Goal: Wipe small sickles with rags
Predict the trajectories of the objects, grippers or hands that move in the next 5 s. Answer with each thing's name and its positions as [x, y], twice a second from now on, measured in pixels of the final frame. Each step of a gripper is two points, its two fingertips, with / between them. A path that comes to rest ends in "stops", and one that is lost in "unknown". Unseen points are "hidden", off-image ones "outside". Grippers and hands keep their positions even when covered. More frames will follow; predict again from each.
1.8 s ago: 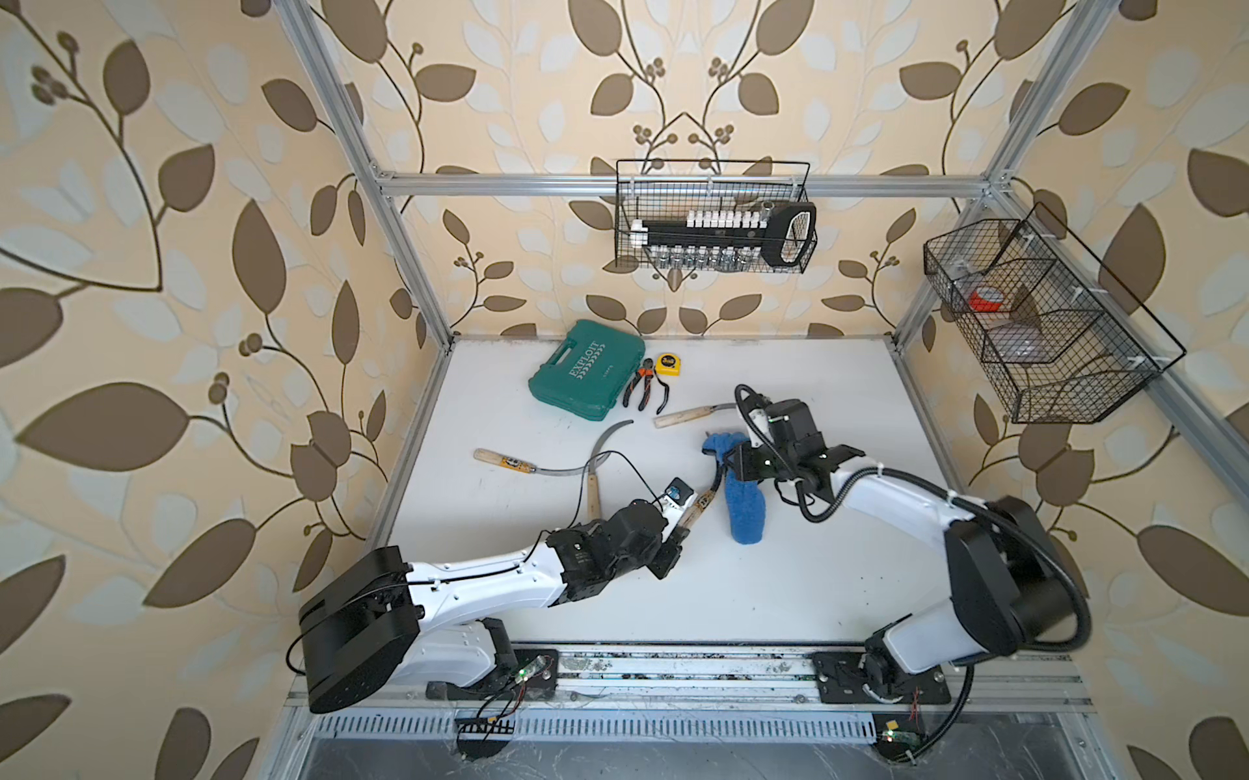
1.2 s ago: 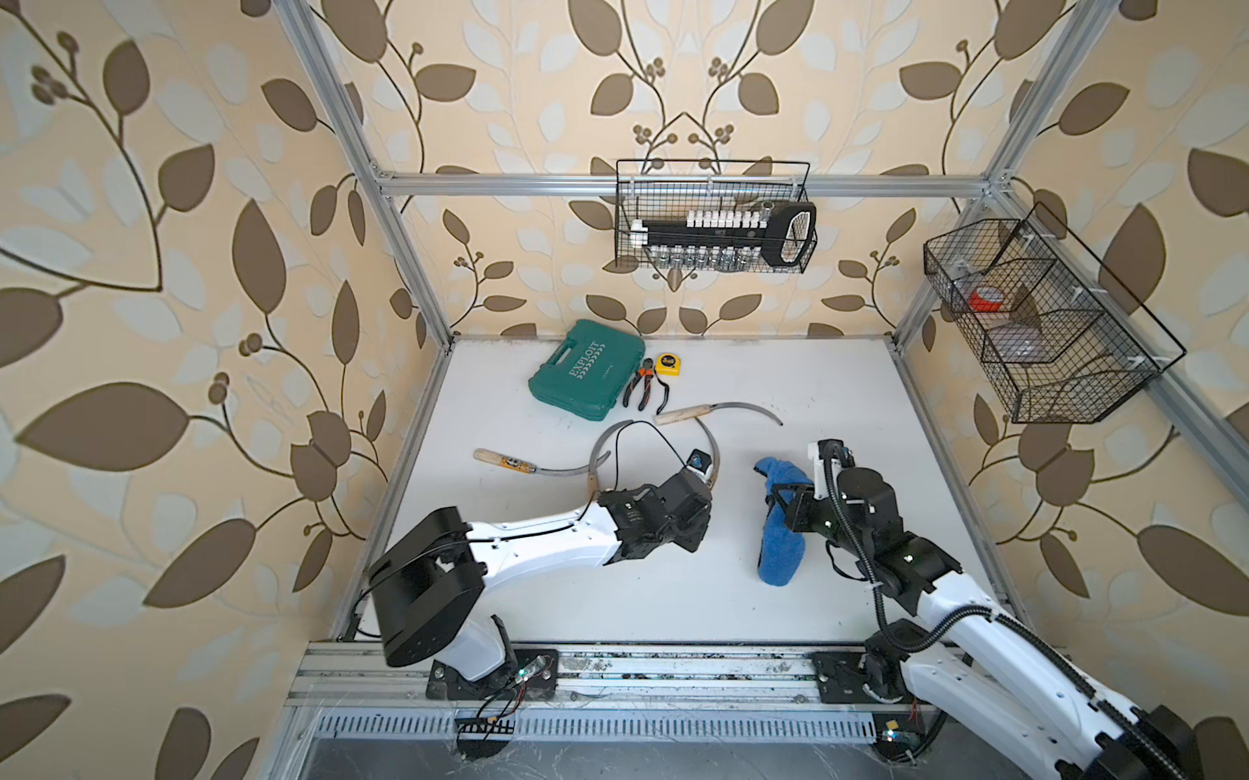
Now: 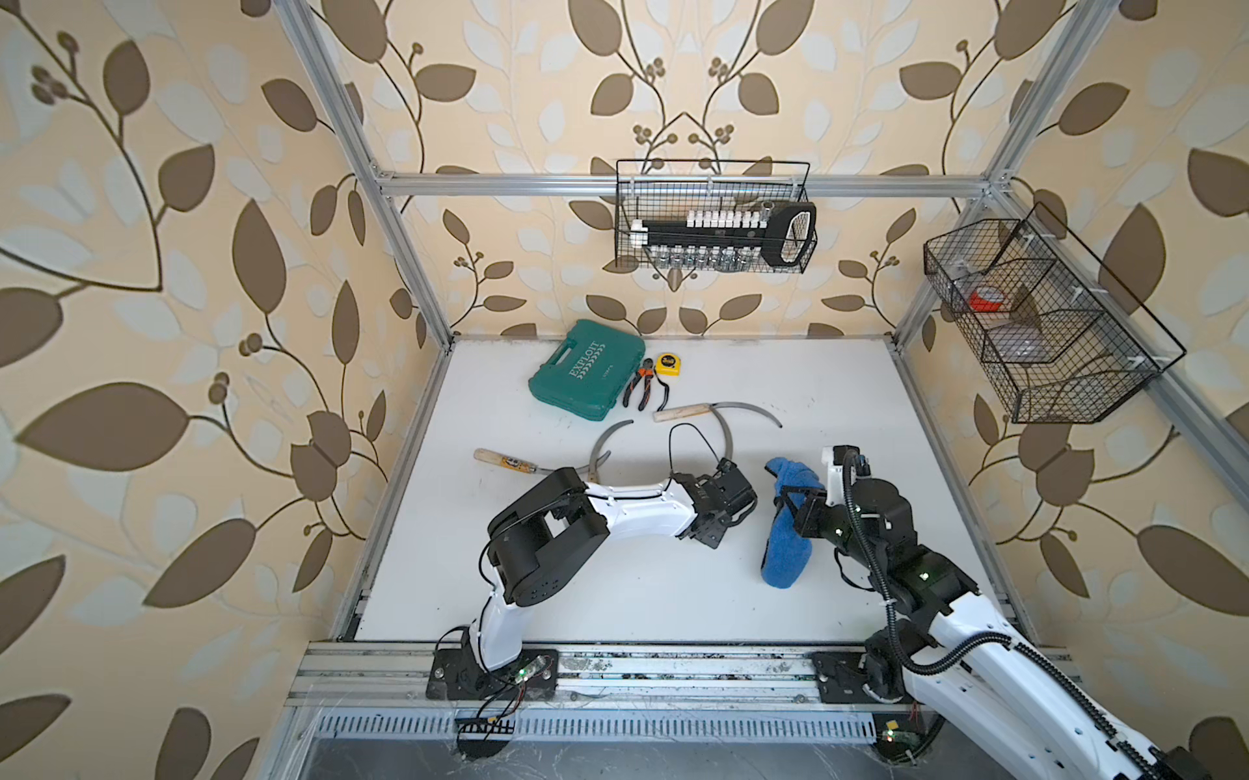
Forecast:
small sickle with yellow-labelled wooden handle: [716, 468] [717, 442] [726, 426] [738, 439] [728, 437] [722, 412] [720, 388] [720, 388] [727, 402] [731, 418] [717, 428]
blue rag: [788, 523] [785, 525] [771, 531] [748, 503] [742, 489] [737, 515] [729, 547] [727, 545] [740, 522] [745, 491] [736, 479]
robot's left gripper: [692, 516]/[703, 523] [682, 523]/[692, 529] [690, 489]/[700, 495] [709, 517]/[718, 524] [715, 519]/[723, 526] [701, 468]/[711, 474] [714, 469]/[723, 475] [720, 470]/[728, 476] [719, 477]/[728, 483] [716, 501]/[724, 507] [716, 502]/[725, 508]
robot's right gripper: [784, 490]/[787, 491] [783, 494]/[787, 494] [762, 499]/[765, 498] [737, 466]/[741, 465] [725, 460]/[729, 459] [711, 495]/[714, 493] [710, 513]/[712, 510] [709, 508]/[711, 505] [738, 475]/[741, 474] [729, 478]/[731, 477] [723, 439]/[725, 438]

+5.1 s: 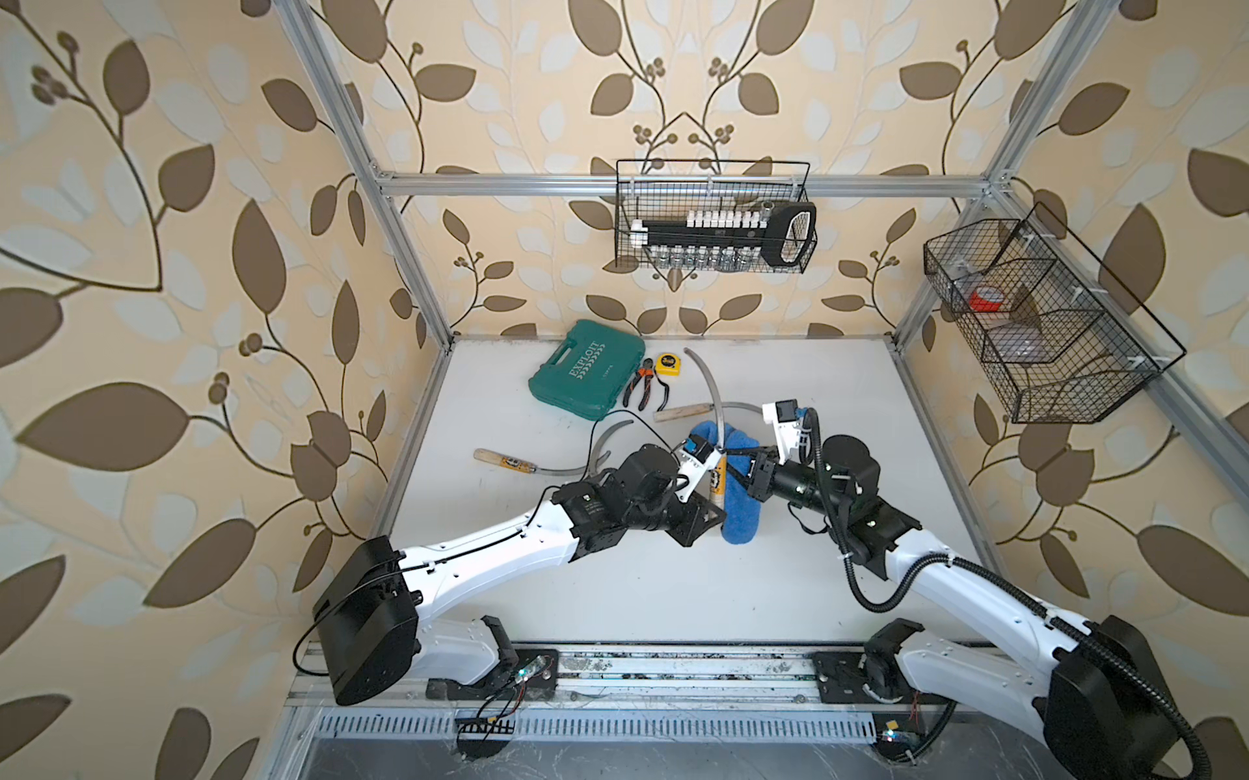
small sickle with yellow-labelled wooden handle: [710, 431] [712, 427] [709, 427] [712, 422] [712, 424] [716, 425] [722, 434] [723, 446] stops
blue rag: [734, 482] [737, 493] [740, 477] [744, 515] [744, 516] [745, 499] [746, 479] [744, 446] [733, 423] [741, 438] [748, 468]
robot's right gripper: [715, 453]/[717, 453] [714, 489]/[716, 488] [722, 446]/[723, 445] [726, 474]/[728, 473] [725, 461]/[727, 460] [723, 479]/[725, 478] [727, 441]/[729, 440] [732, 413]/[734, 413] [718, 390]/[720, 390] [726, 405]/[728, 405] [741, 450]/[743, 449]

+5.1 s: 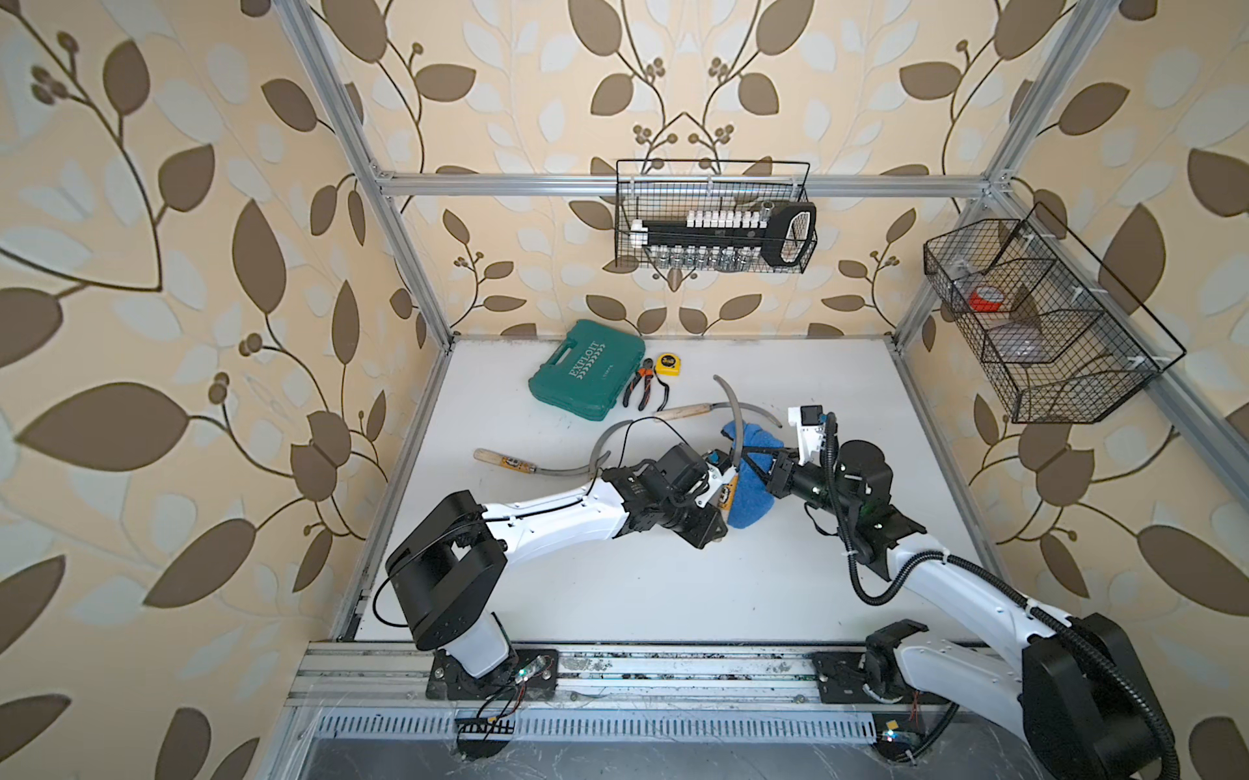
small sickle with yellow-labelled wooden handle: [728, 452] [722, 450] [716, 447] [727, 454] [722, 451] [724, 458] [732, 474] [735, 484] stops
blue rag: [749, 474] [737, 448] [725, 422] [744, 451] [766, 486] [787, 494] [805, 497] [820, 492] [830, 473] [841, 454] [838, 456]
robot's left gripper: [714, 523]/[722, 529] [712, 515]/[721, 520] [708, 517]/[717, 522] [711, 518]/[719, 524] [706, 520]/[715, 525] [703, 536]/[712, 542] [710, 531]/[719, 537] [695, 526]/[716, 540] [634, 467]/[690, 478] [537, 442]/[595, 441] [494, 458]/[548, 451]
robot's right gripper: [741, 450]/[743, 450] [728, 410]/[731, 410] [705, 388]/[708, 388] [735, 424]/[737, 424] [754, 463]/[756, 463] [806, 458]/[809, 460] [823, 463]/[826, 465] [820, 456]/[823, 458] [820, 413]/[850, 441] [868, 377]/[909, 410] [803, 445]/[850, 458]

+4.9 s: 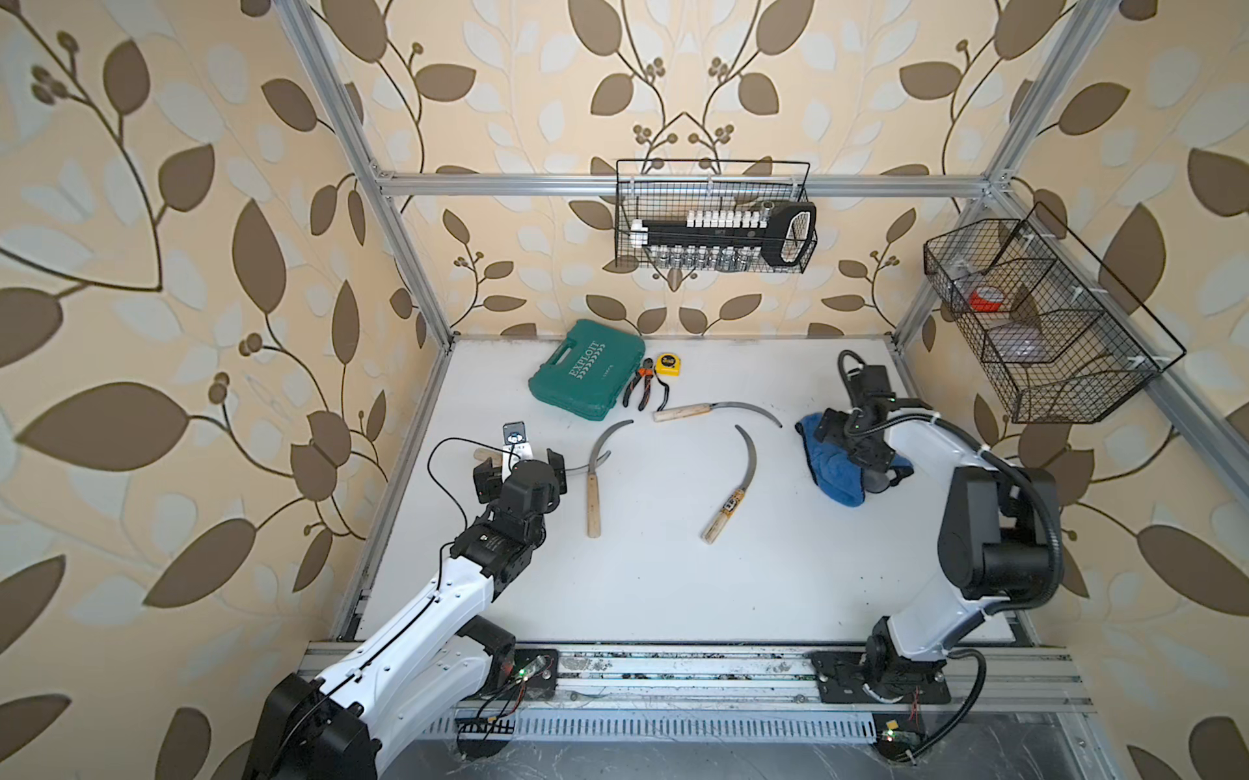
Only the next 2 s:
robot's right gripper: [824, 436]/[867, 458] [842, 437]/[891, 457] [799, 426]/[846, 428] [807, 395]/[851, 405] [830, 445]/[876, 458]

